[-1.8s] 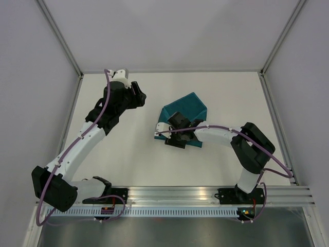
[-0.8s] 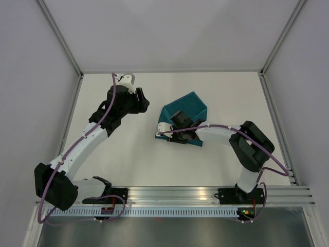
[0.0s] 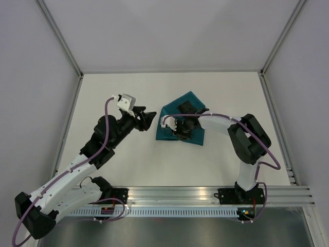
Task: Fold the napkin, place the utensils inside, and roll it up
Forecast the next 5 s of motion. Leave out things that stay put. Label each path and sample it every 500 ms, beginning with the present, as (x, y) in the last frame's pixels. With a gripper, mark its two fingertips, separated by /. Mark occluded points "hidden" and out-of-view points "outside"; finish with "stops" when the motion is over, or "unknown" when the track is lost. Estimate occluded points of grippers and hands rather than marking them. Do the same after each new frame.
teal cloth napkin: (182, 121) (183, 121) (184, 121) (186, 124) (194, 130) (199, 134) (202, 135) (204, 137) (203, 134) (198, 131) (193, 128)
robot's left gripper: (146, 107)/(156, 111) (158, 113)/(166, 121) (173, 130)/(177, 138) (175, 138)/(179, 148) (180, 138)/(183, 148) (188, 143)/(189, 153) (191, 145)/(192, 155) (194, 150)/(195, 153) (197, 151)/(197, 151) (194, 148)/(194, 148) (192, 147)/(192, 147)
robot's right gripper: (180, 139)/(180, 138) (182, 139)/(182, 138) (182, 139)/(182, 138) (184, 141)/(185, 140) (189, 147)/(189, 147) (193, 152)/(194, 152) (194, 153)/(194, 153) (197, 153)/(197, 153) (199, 151)/(200, 148) (202, 134)/(204, 130) (211, 125)/(214, 119)

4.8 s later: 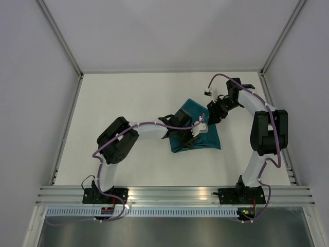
teal cloth napkin: (195, 129) (190, 128) (186, 127) (185, 127) (183, 125) (186, 125) (186, 125) (189, 129) (192, 132) (194, 134) (195, 134)
robot's left gripper: (193, 148)/(193, 148) (190, 146)/(190, 146) (188, 146)/(188, 146) (187, 147)/(187, 147) (186, 146)/(186, 146) (180, 139)/(182, 140) (168, 118)/(172, 120) (177, 126)/(183, 132) (187, 144)/(189, 152) (191, 147)/(192, 155) (194, 149)/(195, 153)
robot's right gripper: (208, 124)/(212, 119) (208, 135)/(211, 127) (195, 148)/(195, 137) (193, 147)/(192, 138) (191, 145)/(191, 142) (191, 144)/(191, 142) (191, 143)/(191, 142) (191, 148)/(191, 147) (195, 152)/(195, 152) stops

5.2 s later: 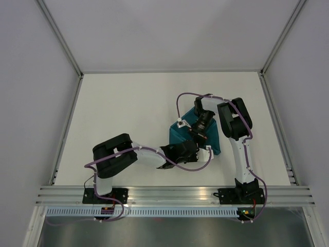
teal cloth napkin: (195, 134) (193, 132) (194, 134) (193, 135) (192, 135) (192, 135) (190, 134) (186, 132) (188, 132) (191, 135) (194, 137)
robot's left gripper: (195, 151)/(195, 152) (196, 152)/(196, 152) (196, 152)/(196, 152) (195, 151)/(195, 151) (193, 153)/(193, 154) (193, 153)/(193, 154) (189, 149)/(190, 151) (180, 142)/(183, 144) (176, 128)/(179, 132) (188, 143)/(191, 150) (190, 147)/(193, 156)
robot's right gripper: (197, 152)/(197, 152) (197, 150)/(198, 148) (202, 127)/(204, 121) (205, 138)/(208, 127) (196, 153)/(197, 142) (193, 154)/(194, 149) (192, 152)/(192, 150) (189, 148)/(189, 147) (191, 149)/(191, 148) (192, 151)/(192, 151) (195, 154)/(195, 154)

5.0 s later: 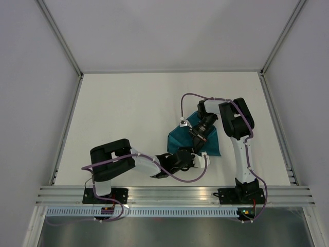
robot's left gripper: (191, 147)/(193, 156) (195, 151)/(195, 153) (196, 152)/(196, 153) (196, 152)/(196, 152) (195, 150)/(195, 150) (195, 148)/(195, 149) (195, 148)/(195, 148) (195, 148)/(195, 148) (192, 143)/(195, 145) (181, 117)/(186, 119) (171, 112)/(178, 117)
robot's right gripper: (195, 154)/(195, 154) (196, 153)/(196, 153) (197, 152)/(198, 151) (195, 142)/(197, 137) (202, 121)/(206, 116) (210, 128)/(215, 120) (200, 152)/(201, 141) (197, 152)/(198, 143) (196, 148)/(197, 146) (196, 146)/(196, 144) (195, 145)/(195, 144)

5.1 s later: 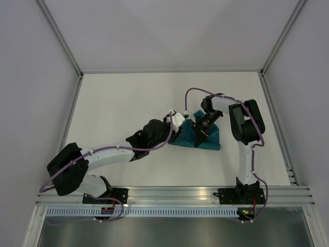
robot's left gripper: (178, 122)/(184, 129) (193, 148)/(195, 158) (194, 146)/(195, 156) (195, 147)/(196, 151) (197, 149)/(197, 151) (198, 149)/(198, 150) (198, 148)/(199, 149) (198, 148)/(198, 149) (196, 151)/(196, 152) (196, 152)/(196, 153) (192, 148)/(194, 150)
robot's right gripper: (196, 146)/(196, 145) (197, 150)/(197, 150) (197, 151)/(198, 150) (198, 151)/(198, 150) (199, 151)/(200, 150) (201, 141)/(202, 137) (219, 114)/(223, 110) (216, 132)/(221, 124) (201, 151)/(203, 140) (198, 153)/(198, 146) (197, 152)/(198, 149)

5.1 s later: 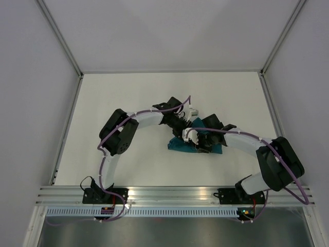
robot's left gripper: (188, 142)/(190, 144) (175, 117)/(179, 120) (185, 134)/(190, 140) (197, 153)/(199, 163) (197, 147)/(199, 156) (199, 151)/(199, 152) (199, 151)/(199, 152) (198, 149)/(199, 150) (199, 148)/(199, 149) (198, 151)/(198, 152) (193, 144)/(195, 146)
robot's right gripper: (197, 151)/(197, 149) (197, 150)/(197, 148) (200, 155)/(200, 154) (200, 155)/(200, 154) (200, 154)/(200, 154) (201, 153)/(201, 153) (201, 143)/(202, 139) (219, 126)/(222, 120) (207, 151)/(209, 140) (200, 153)/(201, 142) (199, 151)/(200, 147)

